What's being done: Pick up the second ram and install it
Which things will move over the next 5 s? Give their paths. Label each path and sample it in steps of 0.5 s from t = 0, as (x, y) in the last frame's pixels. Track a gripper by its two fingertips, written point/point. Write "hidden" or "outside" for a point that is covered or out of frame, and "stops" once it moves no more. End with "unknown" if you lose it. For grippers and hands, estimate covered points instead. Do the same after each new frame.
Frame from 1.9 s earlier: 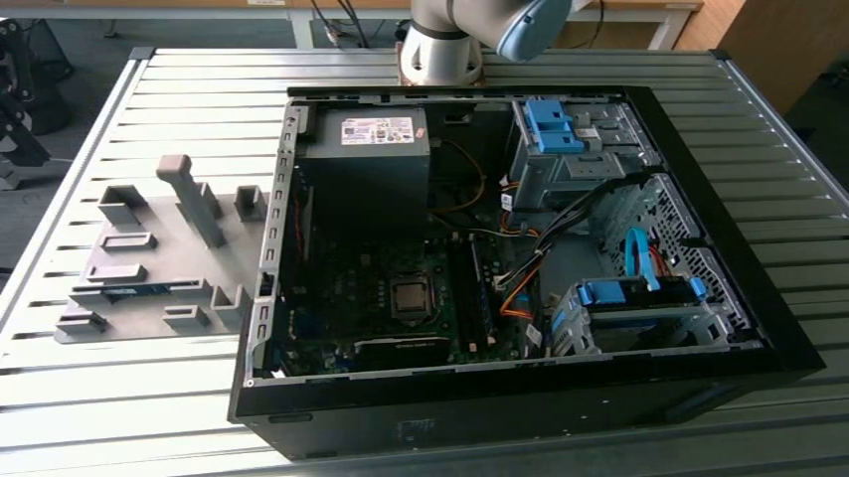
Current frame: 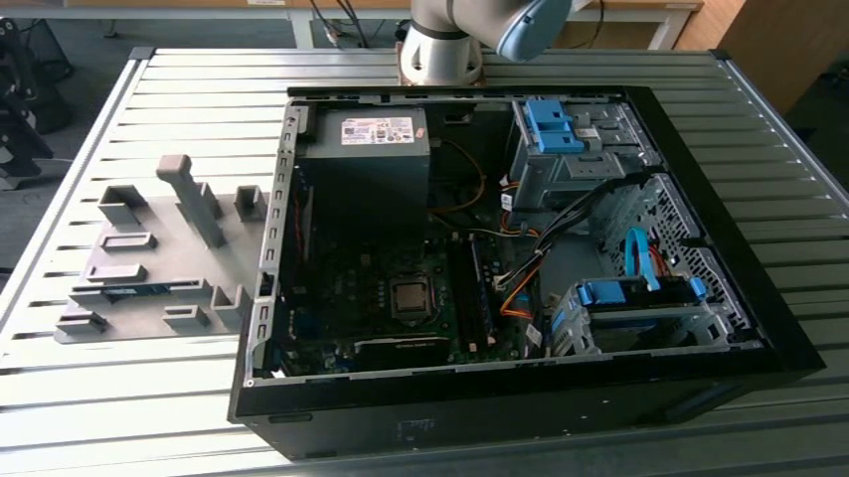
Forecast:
gripper: (34, 174)/(25, 188) (39, 173)/(26, 193) (42, 176)/(30, 196) (44, 178)/(32, 198) (46, 179)/(34, 200) (46, 180)/(34, 200) (47, 181)/(35, 201) (49, 182)/(37, 203) stops

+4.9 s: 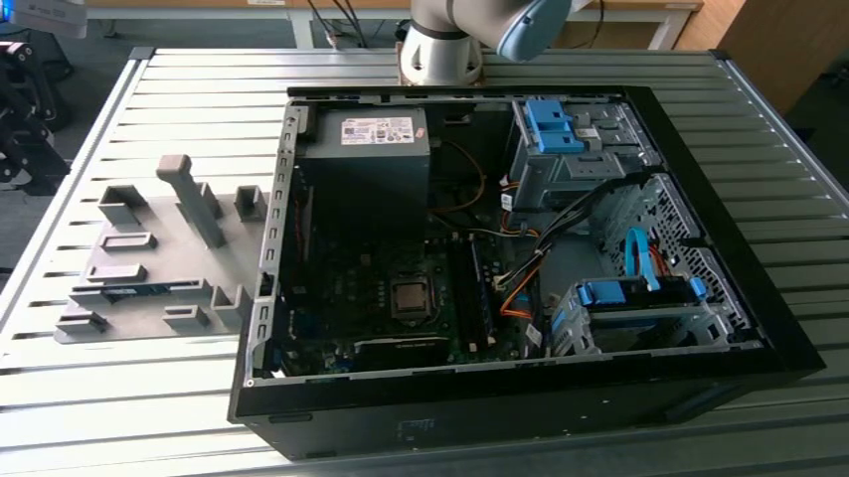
gripper: (53, 187)/(42, 208) (53, 187)/(42, 208) (54, 189)/(43, 209) (56, 196)/(45, 216) (61, 202)/(50, 222) (64, 206)/(53, 227) (67, 204)/(52, 231) (68, 208)/(54, 235) (72, 214)/(58, 241) (76, 219)/(63, 246) (81, 224)/(68, 251)

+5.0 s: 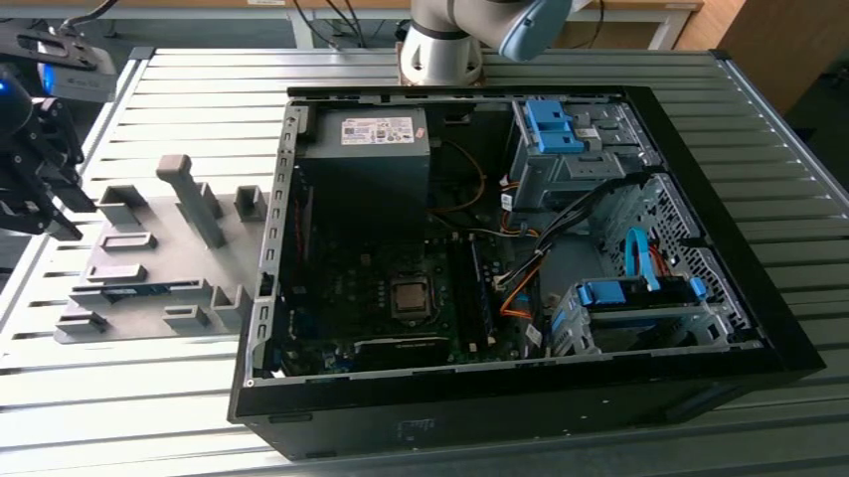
gripper: (81, 224)/(68, 251) (83, 226)/(70, 253) (84, 227)/(71, 253) (85, 227)/(72, 254) (85, 227)/(72, 254) (85, 228)/(73, 255) (90, 234)/(77, 260) (93, 243)/(81, 270) (98, 249)/(86, 276) stops

